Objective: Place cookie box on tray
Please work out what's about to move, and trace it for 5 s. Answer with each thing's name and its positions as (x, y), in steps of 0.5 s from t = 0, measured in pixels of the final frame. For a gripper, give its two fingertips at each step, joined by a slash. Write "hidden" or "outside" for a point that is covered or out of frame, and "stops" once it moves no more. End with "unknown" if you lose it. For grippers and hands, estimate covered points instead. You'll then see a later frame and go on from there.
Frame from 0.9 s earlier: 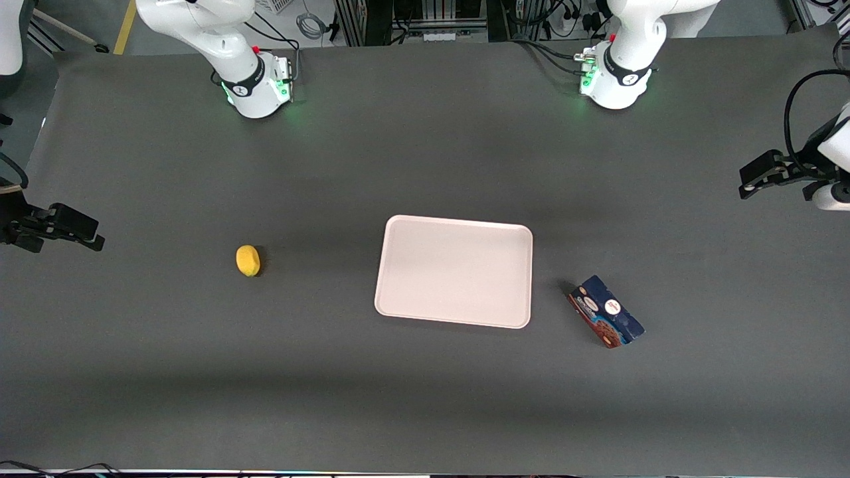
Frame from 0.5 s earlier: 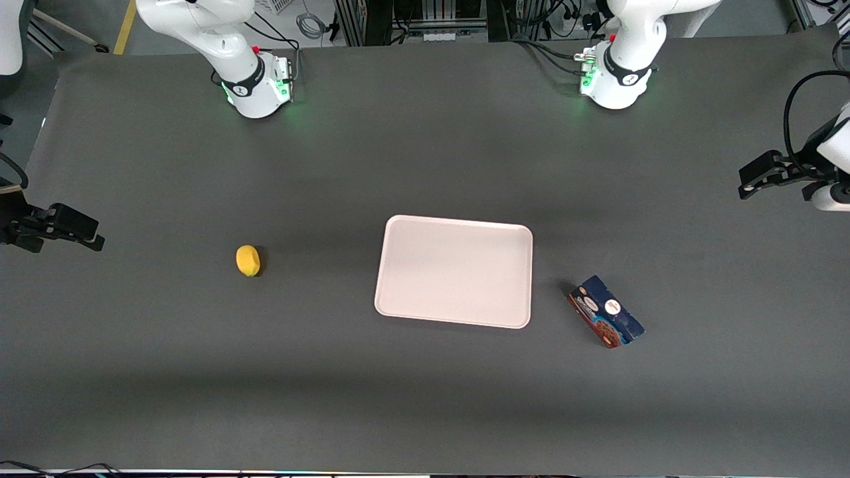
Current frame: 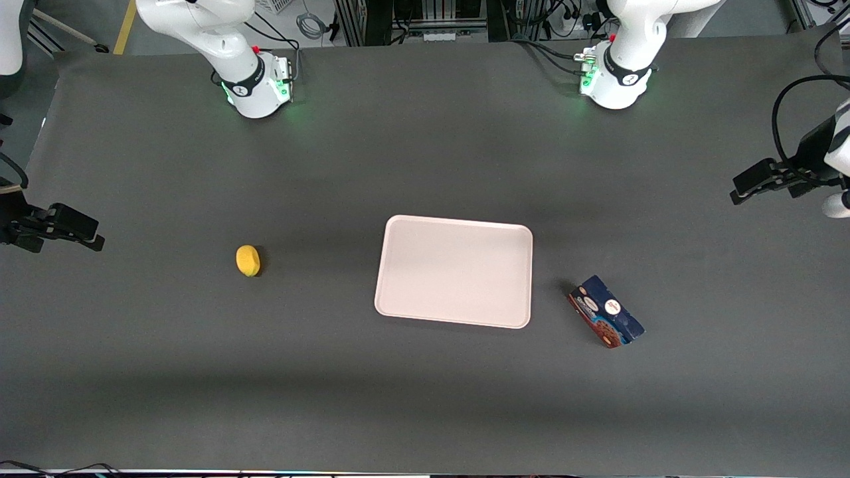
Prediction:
blue cookie box: (606, 312) (606, 312) (606, 312) (606, 312) (606, 312) (606, 312) (606, 312) (604, 314) (609, 319) (614, 320) (567, 301)
right gripper: (734, 181)/(733, 199) (703, 236)/(699, 246) (641, 307)/(643, 317) (627, 318)/(620, 333) (616, 313)/(605, 333) (609, 309)/(596, 332) (607, 306)/(593, 330) (606, 310)/(596, 325) (613, 314)/(602, 328) (619, 314)/(607, 323) (568, 293)/(553, 297)

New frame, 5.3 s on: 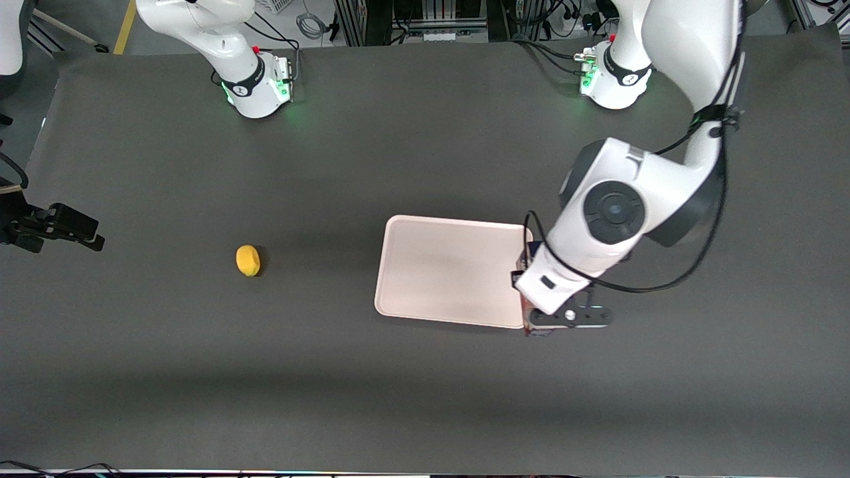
blue cookie box: (539, 289) (519, 285) (510, 283) stops
right gripper: (538, 280)/(521, 281) (524, 281)/(507, 281) (519, 281)/(502, 281) (521, 281)/(500, 281) (526, 281)/(498, 281) (527, 278)/(503, 283) (558, 274)/(552, 289) (652, 254)/(654, 274) (710, 215)/(711, 235) (721, 179)/(722, 200) (717, 178)/(719, 199)

